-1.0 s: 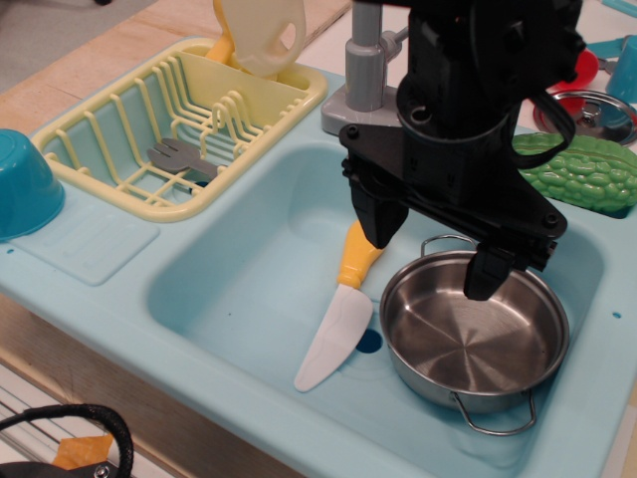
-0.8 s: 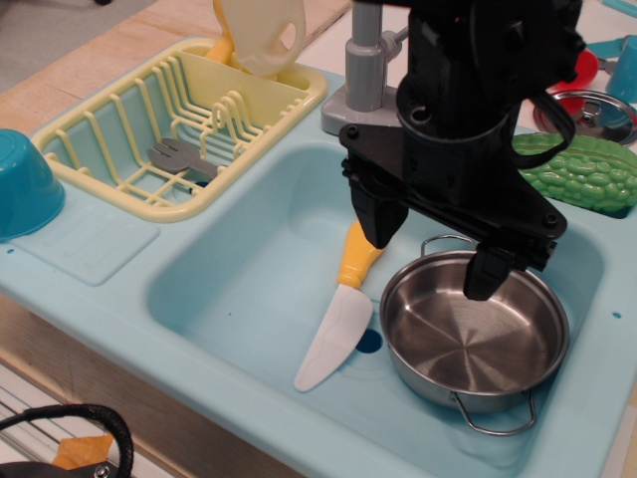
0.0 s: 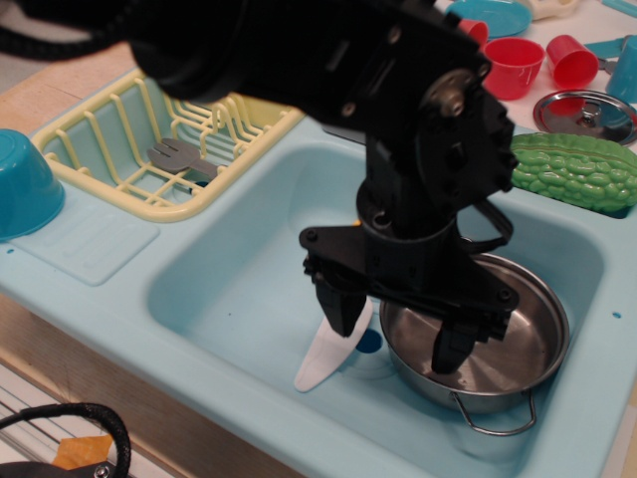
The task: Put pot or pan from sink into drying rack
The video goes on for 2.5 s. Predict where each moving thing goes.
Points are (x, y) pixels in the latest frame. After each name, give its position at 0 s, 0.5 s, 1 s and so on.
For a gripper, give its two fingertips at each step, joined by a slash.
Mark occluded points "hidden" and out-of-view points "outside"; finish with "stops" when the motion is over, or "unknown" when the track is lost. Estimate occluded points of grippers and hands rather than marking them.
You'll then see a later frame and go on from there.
stainless steel pot: (474, 333) (468, 342) (461, 358) (405, 311) (314, 190) (244, 80)
black robot gripper: (344, 335)/(444, 370) (355, 363)/(411, 380) (354, 360)/(378, 365) (305, 290)/(325, 296) (220, 179)/(239, 185) (156, 85)/(174, 87)

